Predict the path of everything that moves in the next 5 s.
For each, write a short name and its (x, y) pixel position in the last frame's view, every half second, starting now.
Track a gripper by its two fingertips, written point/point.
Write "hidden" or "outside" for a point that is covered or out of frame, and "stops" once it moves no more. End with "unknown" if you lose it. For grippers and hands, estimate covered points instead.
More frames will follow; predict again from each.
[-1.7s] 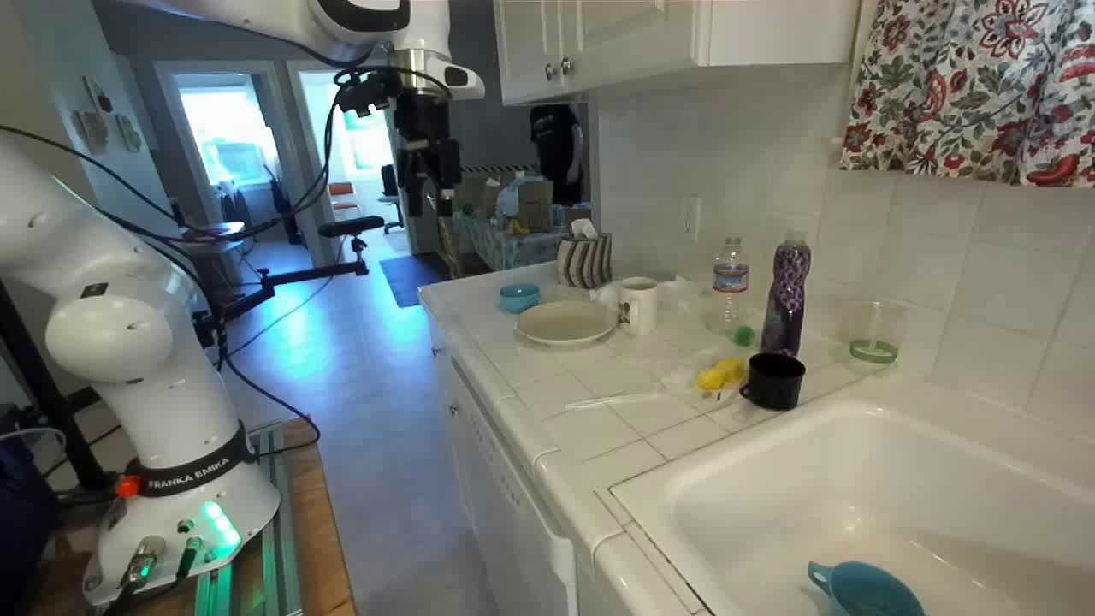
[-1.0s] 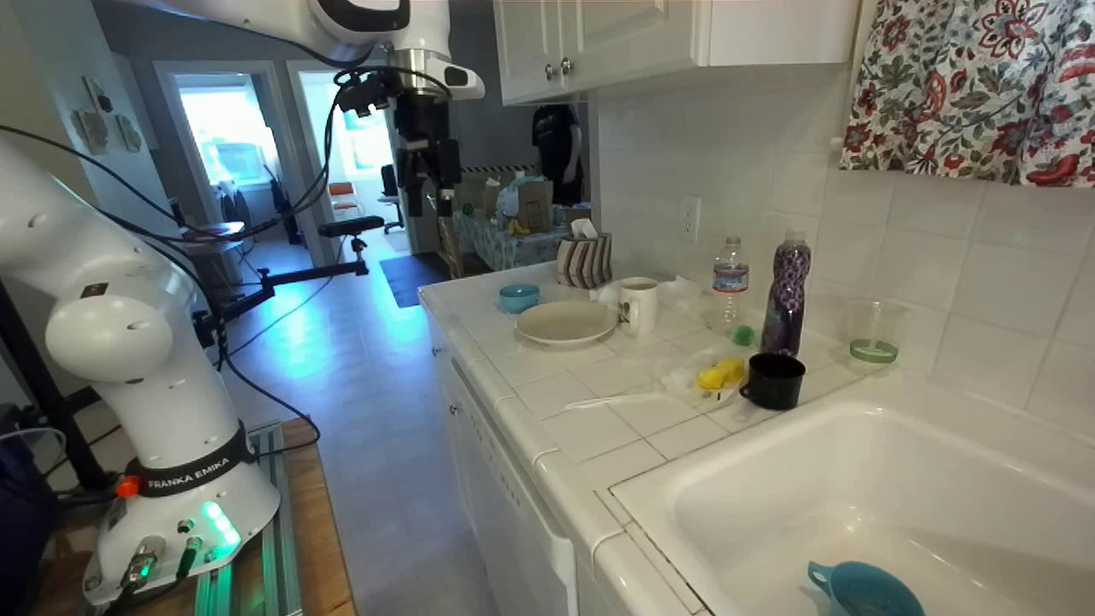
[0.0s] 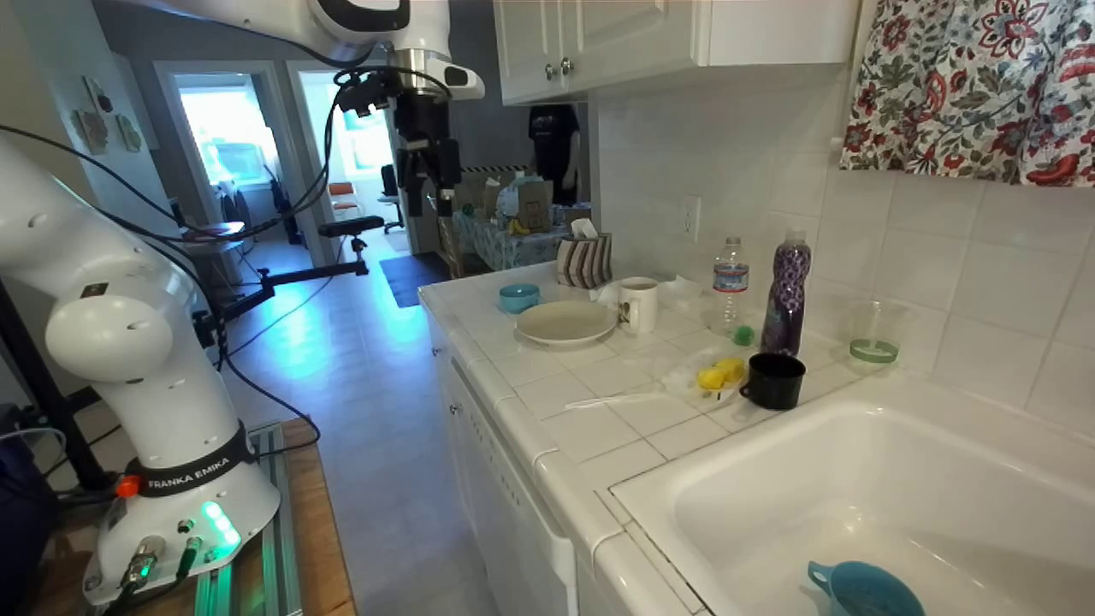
gripper: (446, 216)/(420, 217) (446, 216)/(420, 217) (452, 219)/(426, 219) (518, 230)/(494, 229) (578, 247)/(558, 241) (586, 253)/(567, 245) (622, 247)/(601, 241) (689, 221)/(663, 227) (701, 212)/(674, 218) (699, 220)/(672, 225) (700, 230)/(677, 232)

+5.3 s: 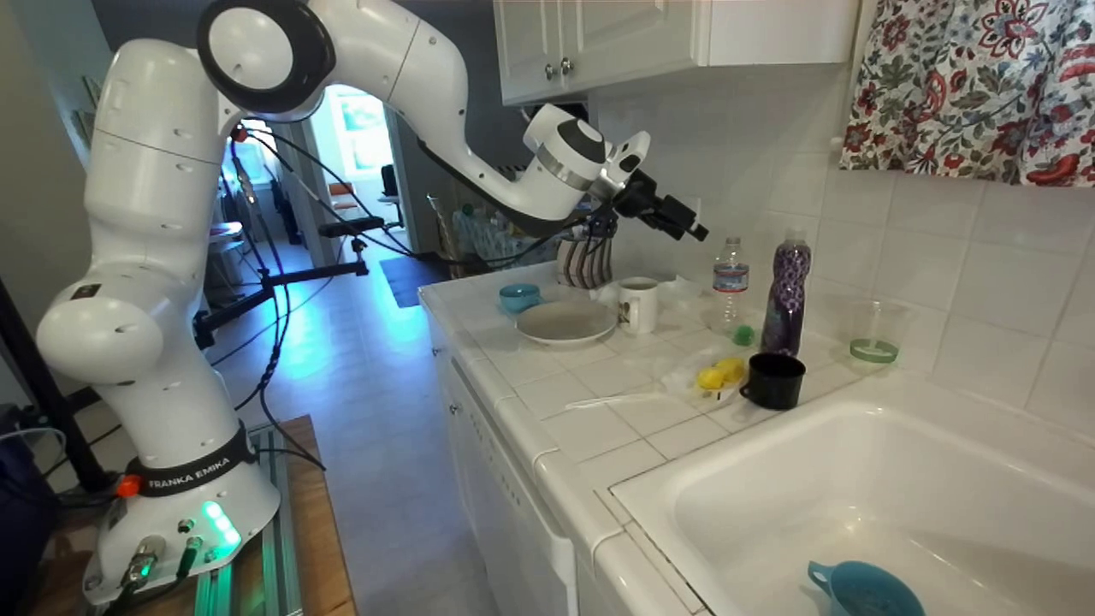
gripper: (704, 236)/(682, 236) (708, 242)/(685, 242) (724, 236)/(702, 237) (745, 229)/(724, 228) (742, 232)/(726, 223) (741, 238)/(725, 228) (743, 239)/(727, 230) (747, 238)/(730, 232) (741, 240)/(725, 236) stops

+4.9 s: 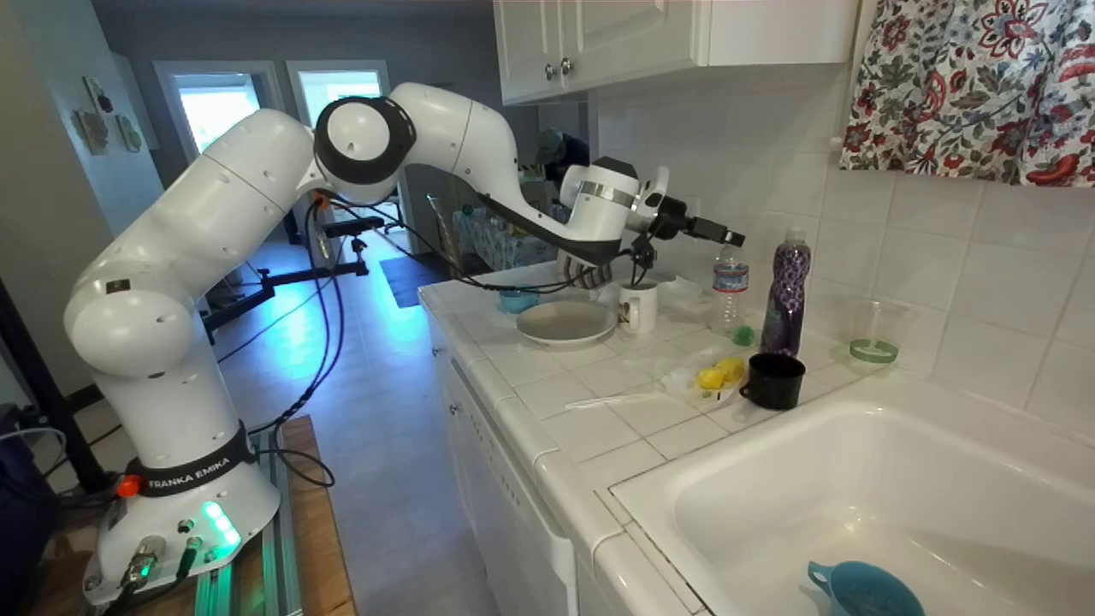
clear plastic water bottle: (729, 287) (729, 287) (729, 287) (729, 287) (729, 287) (729, 287) (729, 287) (725, 282) (719, 275) (698, 256) (684, 248)
gripper: (741, 240)/(724, 238) (734, 244)/(722, 242) (734, 245)/(722, 242) (735, 242)/(722, 241) (740, 240)/(729, 239) (738, 245)/(728, 244) (735, 245)/(729, 245) (737, 246)/(732, 246) (727, 230)/(721, 230) (702, 214)/(696, 215) (688, 208)/(681, 209)

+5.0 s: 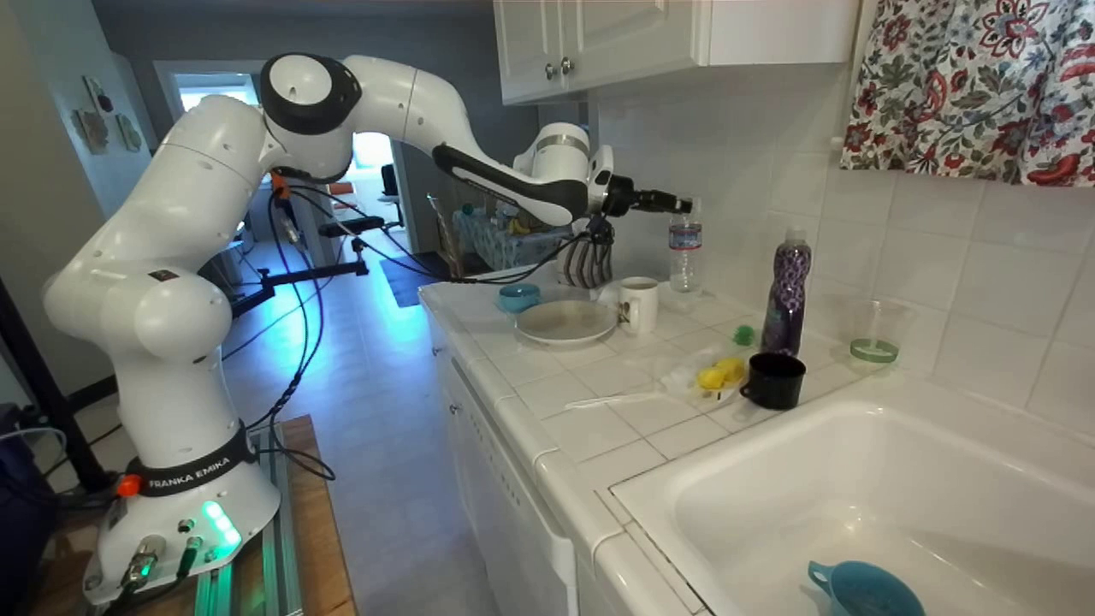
clear plastic water bottle: (684, 248) (680, 250) (669, 245) (663, 246) (657, 248) (652, 250) (648, 246) (645, 243) (637, 242) (619, 246) (601, 248)
gripper: (688, 208)/(681, 209) (682, 206)/(674, 209) (671, 199)/(663, 204) (663, 200)/(656, 204) (662, 202)/(655, 207) (640, 206)/(636, 211) (623, 199)/(622, 203) (630, 198)/(631, 201) (624, 197)/(625, 200) (606, 199)/(607, 201) (588, 202)/(589, 203)

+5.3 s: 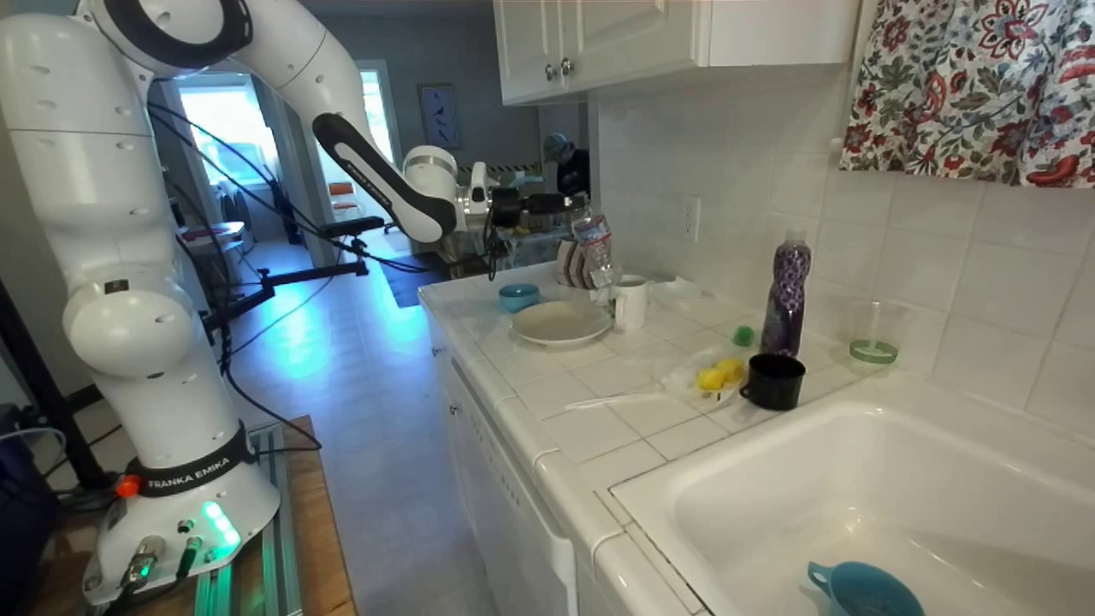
clear plastic water bottle: (594, 248) (585, 248) (575, 254) (570, 252) (562, 258) (553, 265) (553, 269) (556, 272) (560, 277) (560, 275) (547, 269)
gripper: (583, 201)/(581, 203) (576, 202)/(571, 204) (571, 214)/(564, 214) (569, 213)/(561, 213) (565, 216)/(557, 216) (555, 230)/(547, 230) (553, 229)/(546, 232) (558, 223)/(552, 228) (560, 228)/(553, 235) (562, 231)/(554, 238) (541, 227)/(533, 235)

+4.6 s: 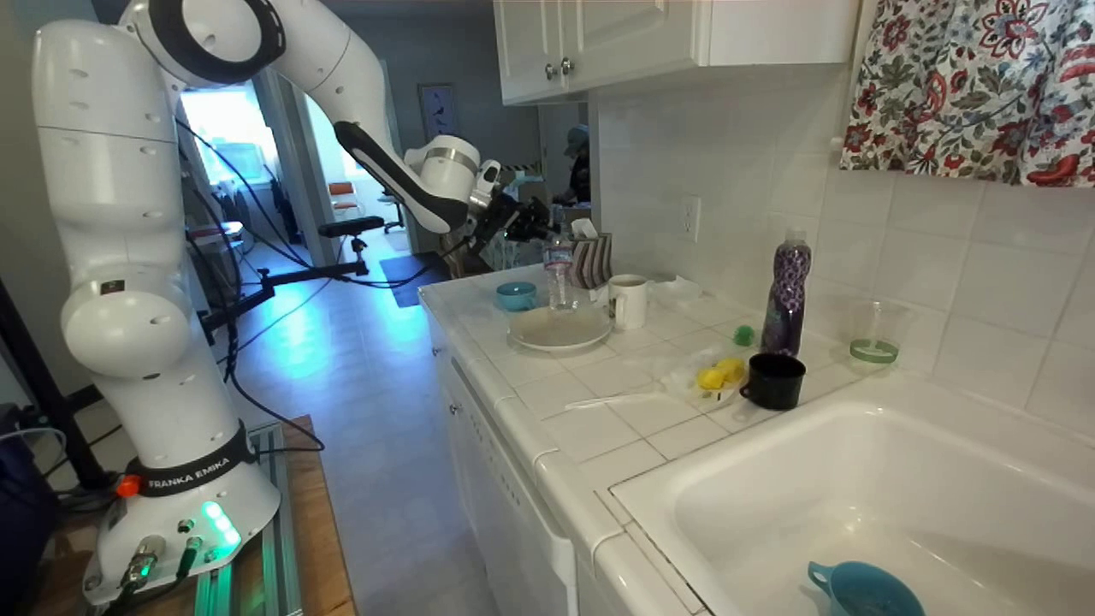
clear plastic water bottle: (559, 274) (543, 267) (544, 268) (541, 274) (537, 282) (536, 276) stops
gripper: (559, 230)/(551, 238) (538, 226)/(530, 233) (540, 224)/(532, 231) (541, 224)/(534, 231) (536, 235)/(530, 242) (537, 232)/(531, 241) (538, 224)/(532, 235) (538, 227)/(532, 238) (539, 234)/(533, 245) stops

